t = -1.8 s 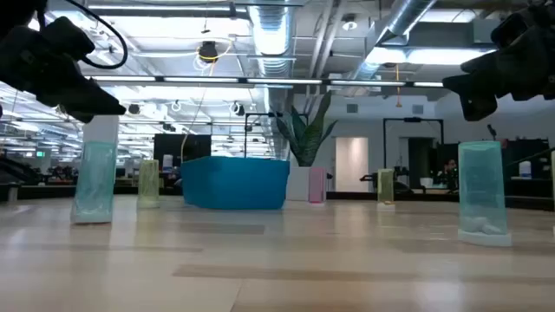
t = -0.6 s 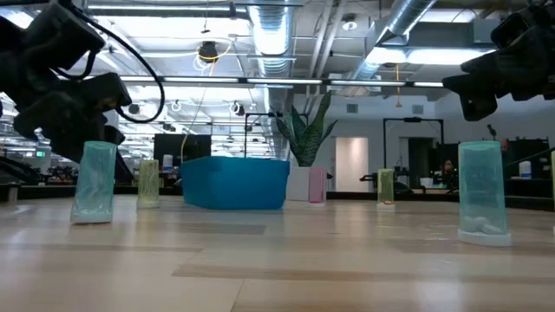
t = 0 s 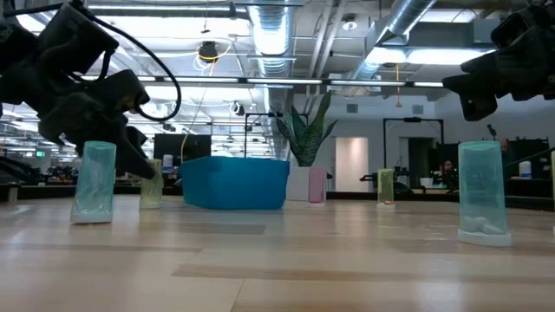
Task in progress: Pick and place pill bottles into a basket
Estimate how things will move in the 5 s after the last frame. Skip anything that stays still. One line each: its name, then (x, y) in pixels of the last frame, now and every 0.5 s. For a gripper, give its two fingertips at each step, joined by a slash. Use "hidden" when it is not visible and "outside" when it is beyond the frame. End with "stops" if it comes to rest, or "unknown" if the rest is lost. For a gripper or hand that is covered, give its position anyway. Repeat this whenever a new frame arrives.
yellow pill bottle: (152, 184) (177, 140) (204, 144) hidden hidden hidden hidden hidden hidden hidden hidden
teal pill bottle: (95, 183) (95, 183) (95, 183) (95, 183) (95, 183) (95, 183) (95, 183) (95, 183) (94, 183) (139, 145) (198, 127)
robot's left gripper: (161, 176)/(155, 175) (181, 139)/(178, 136) (213, 122)/(214, 121) (224, 170)/(226, 169) (233, 166)/(236, 165) (182, 58)/(175, 47) (77, 135)/(55, 123) (97, 170)/(69, 167) (131, 161)/(108, 156) (169, 118)/(161, 112) (217, 104)/(217, 101)

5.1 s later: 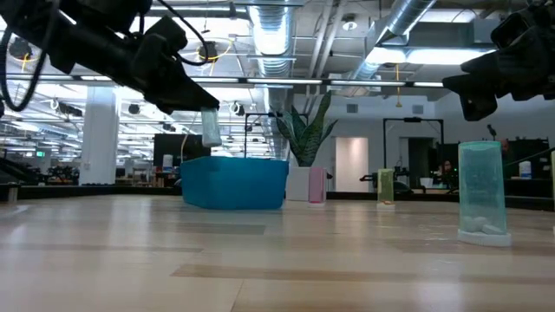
teal pill bottle: (210, 124) (233, 151) (232, 168) hidden hidden hidden hidden hidden hidden hidden hidden
robot's left gripper: (219, 107)/(219, 104) (243, 138)/(244, 138) (242, 150)/(242, 150) (238, 155)/(239, 155) (192, 22)/(183, 13) (125, 21)/(106, 10) (127, 46)/(109, 33) (133, 69)/(118, 58) stops
robot's right gripper: (461, 70)/(444, 83) (461, 70)/(444, 83) (461, 70)/(444, 83) (461, 70)/(444, 83) (461, 70)/(444, 83) (461, 70)/(444, 83) (460, 69)/(443, 82) (440, 47)/(430, 58) (417, 133)/(418, 137) (413, 158)/(415, 163) (392, 175)/(396, 175)

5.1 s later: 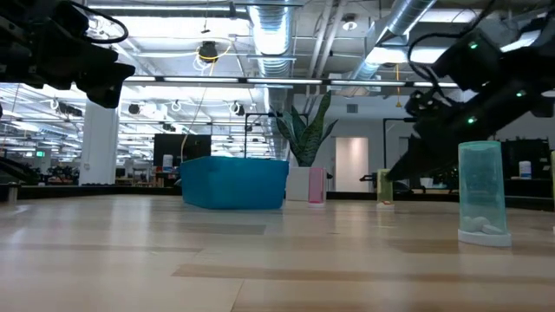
yellow pill bottle: (385, 189) (381, 185) (349, 170) (298, 148) (258, 131) hidden hidden hidden hidden hidden hidden
robot's right gripper: (388, 179)/(392, 179) (372, 182)/(374, 181) (342, 145)/(343, 145) (284, 102)/(284, 105) (243, 128)/(244, 131) (236, 164)/(238, 166) (238, 165)/(240, 167) (233, 158)/(235, 160) (239, 162)/(241, 164) (238, 121)/(239, 125) (312, 147)/(311, 149)

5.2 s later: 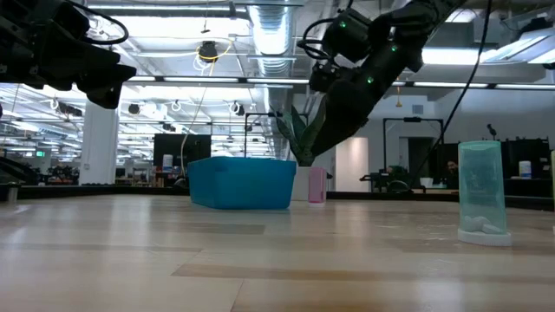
pink pill bottle: (317, 187) (317, 183) (317, 178) (311, 168) (283, 138) (260, 120) (255, 153) hidden hidden hidden hidden
robot's right gripper: (313, 152)/(313, 154) (313, 183)/(314, 182) (310, 182)/(310, 182) (307, 158)/(306, 158) (269, 96)/(268, 98) (252, 105)/(252, 107) (248, 145)/(248, 146) (248, 159)/(248, 160) (244, 140)/(245, 144) (331, 78)/(326, 95) (424, 88)/(411, 108)

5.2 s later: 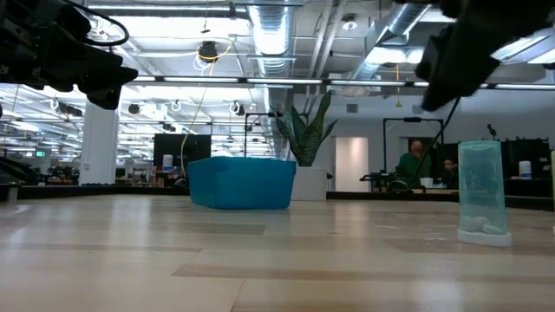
teal pill bottle: (482, 194) (483, 193) (457, 176) (325, 94) (292, 127) hidden hidden hidden hidden hidden hidden
robot's right gripper: (450, 83)/(431, 109) (497, 149)/(461, 167) (481, 158)/(468, 164) (329, 73)/(325, 79) (279, 90)/(278, 94) (276, 151)/(275, 154) (280, 152)/(278, 157) (410, 55)/(400, 72) (521, 107)/(504, 121) outside/(538, 151) outside

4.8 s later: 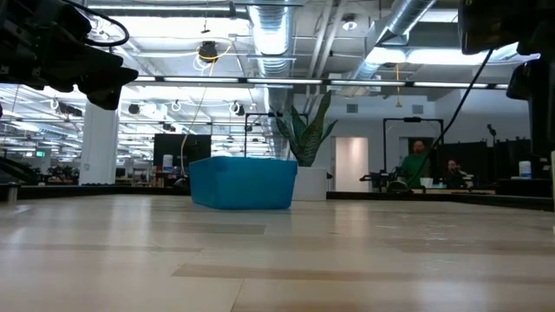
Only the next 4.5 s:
yellow pill bottle: (553, 192) (553, 190) (485, 161) (317, 91) (247, 107) (232, 146) hidden hidden hidden hidden
robot's right gripper: outside/(544, 152) outside (545, 172)/(535, 175) (323, 88)/(322, 93) (250, 103)/(250, 106) (234, 141)/(233, 144) (236, 159)/(236, 161) (236, 158)/(236, 162) outside/(254, 6) outside

